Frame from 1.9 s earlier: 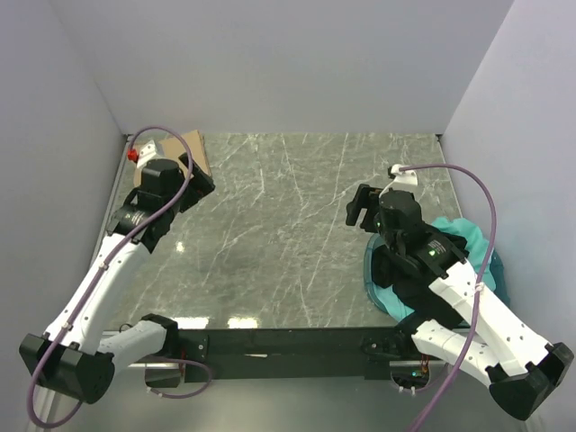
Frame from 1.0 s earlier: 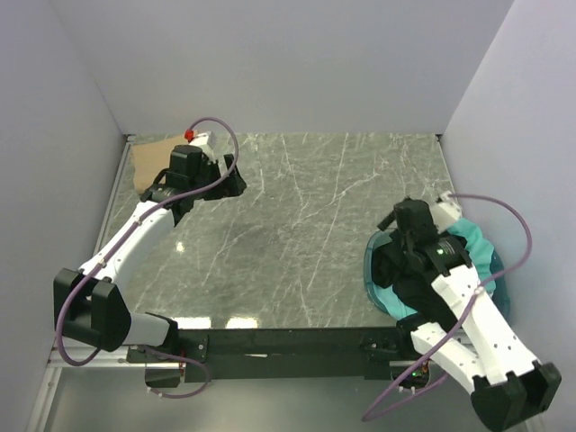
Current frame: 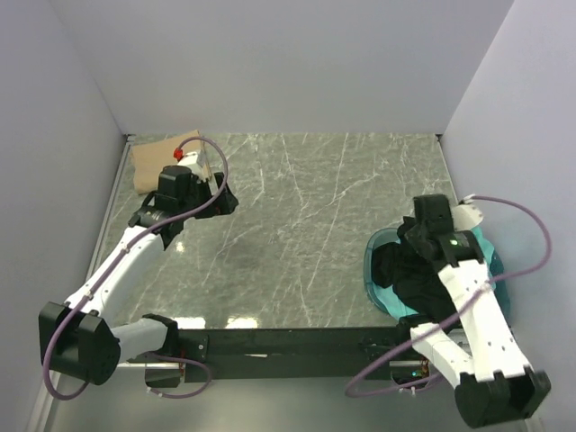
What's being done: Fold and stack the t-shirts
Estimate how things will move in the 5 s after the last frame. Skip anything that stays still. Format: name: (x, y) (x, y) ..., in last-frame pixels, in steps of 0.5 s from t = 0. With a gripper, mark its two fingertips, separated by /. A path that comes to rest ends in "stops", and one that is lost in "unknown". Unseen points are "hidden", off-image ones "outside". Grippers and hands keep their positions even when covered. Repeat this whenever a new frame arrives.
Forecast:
black t-shirt: (419, 272) (418, 240) (340, 216) (276, 199) (275, 201) (275, 201) (276, 200) (277, 201) (278, 203) (278, 203) (278, 198)
robot's left gripper: (210, 205)/(237, 201) (209, 205)/(236, 201) (202, 203)/(230, 198) (186, 202)/(215, 194) (185, 212)/(212, 198) (175, 222)/(199, 204) (176, 224)/(199, 206) (197, 212)/(219, 200) (219, 204)/(233, 198) (230, 208)/(237, 206) (219, 194)/(219, 194)
robot's right gripper: (419, 238)/(419, 238) (414, 148)/(414, 148) (322, 69)/(323, 69) (325, 178)/(352, 190) (282, 222)/(304, 225) (280, 235)/(299, 236) (299, 221)/(299, 221) (351, 236)/(351, 236) (337, 219)/(337, 219) (334, 220)/(334, 220) (342, 194)/(342, 194)

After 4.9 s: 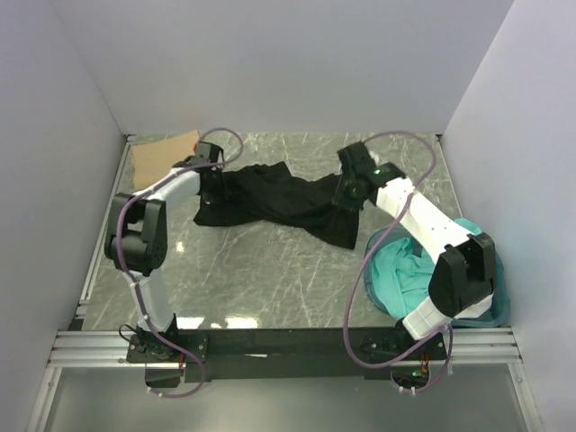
black t-shirt: (278, 201) (275, 178) (272, 200) (271, 212) stops
robot's left gripper: (225, 200)/(225, 200) (181, 172)/(181, 172) (187, 210)/(188, 209) (185, 218)/(192, 215) (187, 221)/(197, 216) (187, 219)/(198, 214) (193, 231)/(201, 227) (194, 227)/(203, 222) (199, 225)/(202, 223) (200, 221)/(200, 221) (194, 220)/(194, 220)
robot's right gripper: (339, 206)/(339, 206) (369, 141)/(369, 141) (352, 182)/(352, 182) (343, 187)/(343, 187) (342, 192)/(342, 192) (340, 194)/(340, 194) (339, 197)/(339, 197) (340, 203)/(340, 203) (341, 204)/(341, 204) (342, 206)/(342, 206) (343, 216)/(343, 216)

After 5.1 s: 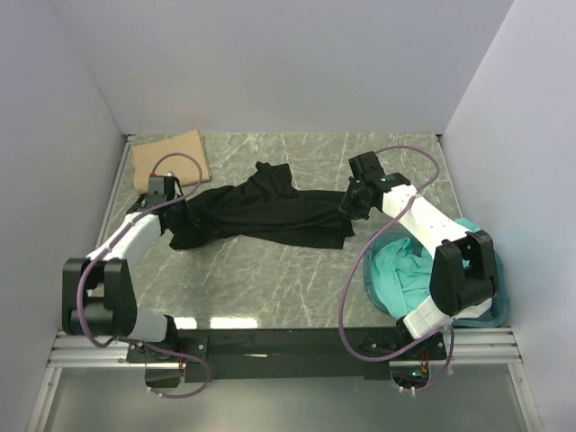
robot's left gripper: (197, 225)/(198, 224) (199, 225)/(204, 223) (199, 225)/(207, 220) (205, 223)/(206, 222) (199, 216)/(199, 216) (193, 229)/(193, 229) (188, 225)/(188, 225) (175, 213)/(175, 213) (192, 229)/(200, 226) (173, 248)/(183, 241) (171, 259)/(178, 251)
robot's right gripper: (342, 216)/(342, 216) (342, 215)/(342, 215) (341, 213)/(341, 213) (341, 214)/(341, 214) (340, 214)/(340, 214) (341, 214)/(341, 214) (342, 216)/(342, 216) (351, 187)/(351, 187) (358, 208)/(358, 208) (360, 223)/(360, 223) (359, 224)/(359, 224)

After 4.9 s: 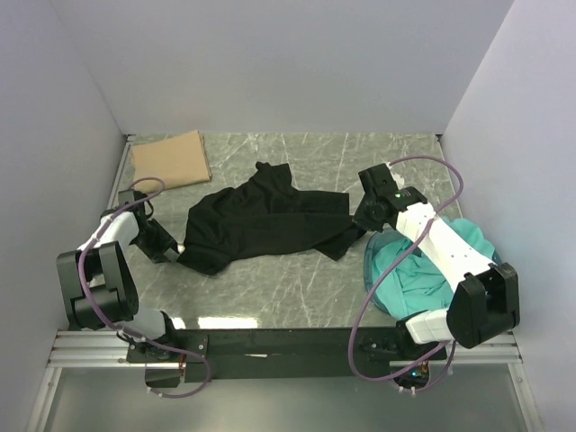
black t-shirt: (266, 222) (266, 222) (266, 222) (266, 222) (266, 222) (266, 222) (266, 222) (266, 222) (268, 221) (269, 214) (267, 210)
robot's left gripper: (170, 259)/(178, 252) (176, 260)/(183, 253) (178, 263)/(185, 256) (178, 256)/(182, 251) (178, 261)/(187, 252) (179, 256)/(189, 246) (185, 258)/(193, 250) (199, 253)/(200, 253) (190, 235)/(190, 235) (162, 222)/(162, 222) (148, 213)/(148, 213)
robot's right gripper: (359, 224)/(359, 224) (359, 224)/(359, 224) (358, 224)/(358, 224) (358, 225)/(358, 225) (357, 225)/(357, 225) (357, 224)/(357, 224) (356, 224)/(356, 224) (355, 224)/(355, 224) (355, 224)/(355, 224) (355, 218)/(355, 218) (349, 203)/(349, 203)

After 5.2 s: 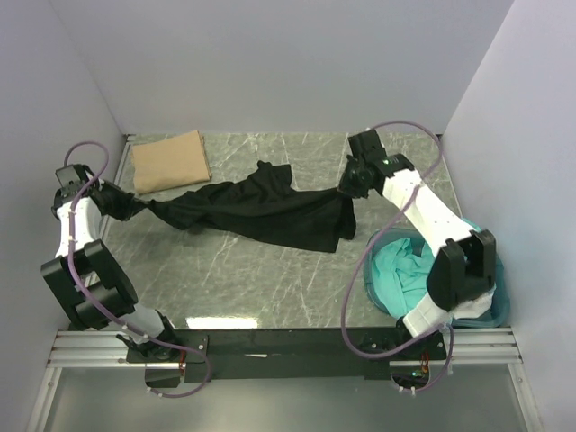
black t-shirt: (265, 209) (258, 199) (257, 201) (257, 215) stops
robot's left gripper: (148, 204)/(148, 204) (136, 189)/(136, 189) (141, 203)/(141, 203) (148, 218)/(148, 218) (148, 220)/(148, 220) (150, 222)/(150, 222) stops
robot's right gripper: (341, 193)/(341, 193) (341, 170)/(341, 170) (347, 164)/(347, 164) (331, 194)/(331, 194) (326, 180)/(340, 186) (319, 210)/(329, 214) (322, 216)/(330, 218) (321, 217)/(329, 220) stops

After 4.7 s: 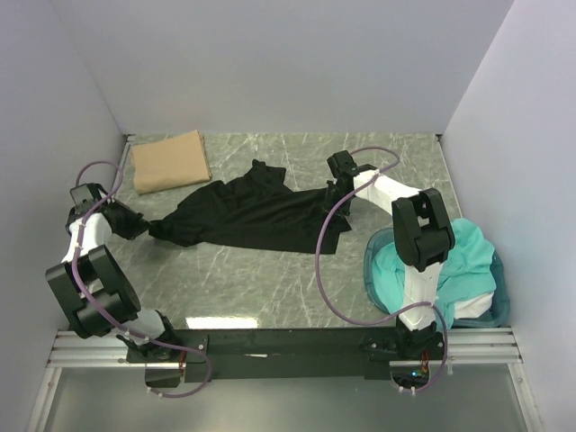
black t-shirt: (256, 215) (256, 215) (257, 212) (257, 196) (245, 143) (255, 152) (253, 158) (250, 154) (242, 137) (247, 195) (256, 215)
robot's left gripper: (152, 224)/(152, 224) (153, 224)/(153, 224) (156, 223)/(156, 223) (149, 167)/(149, 167) (117, 92)/(117, 92) (98, 39)/(98, 39) (153, 70)/(153, 70) (154, 64)/(154, 64) (96, 51)/(96, 51) (107, 37)/(107, 37) (189, 115)/(198, 106)
robot's right gripper: (324, 219)/(328, 220) (326, 219)/(327, 219) (326, 214)/(326, 214) (333, 158)/(333, 158) (369, 95)/(369, 95) (419, 103)/(419, 103) (376, 114)/(376, 114) (369, 108)/(369, 108) (419, 118)/(419, 118) (426, 123)/(426, 123) (372, 138)/(373, 138)

